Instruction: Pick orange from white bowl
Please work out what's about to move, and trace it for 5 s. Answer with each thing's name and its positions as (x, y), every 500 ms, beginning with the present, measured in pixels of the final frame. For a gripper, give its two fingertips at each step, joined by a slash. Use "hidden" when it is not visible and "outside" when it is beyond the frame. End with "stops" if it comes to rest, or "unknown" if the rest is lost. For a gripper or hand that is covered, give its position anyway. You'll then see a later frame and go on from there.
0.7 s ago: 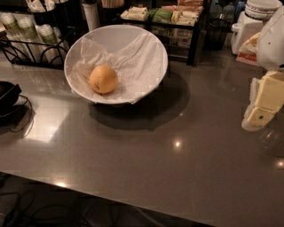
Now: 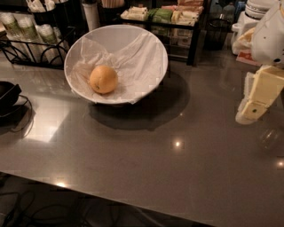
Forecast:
robot gripper with cream fingers: (241, 120)/(239, 40) (224, 105)/(216, 28) (207, 90)/(193, 16) (178, 90)/(172, 22) (148, 82)/(150, 24) (142, 83)/(145, 25) (128, 85)/(135, 30) (115, 84)/(124, 35) (111, 85)/(120, 37) (106, 86)/(115, 40) (105, 87)/(113, 42)

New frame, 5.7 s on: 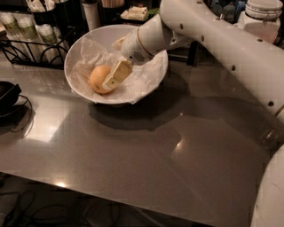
robot gripper with cream fingers: (106, 87)/(113, 46) (103, 87)/(109, 50) (102, 88)/(106, 54) (101, 90)/(103, 57) (101, 91)/(102, 59) (102, 93)/(104, 65) (102, 93)/(104, 68) (102, 93)/(104, 68) (103, 92)/(106, 67) (103, 93)/(106, 68) (106, 95)/(108, 70)

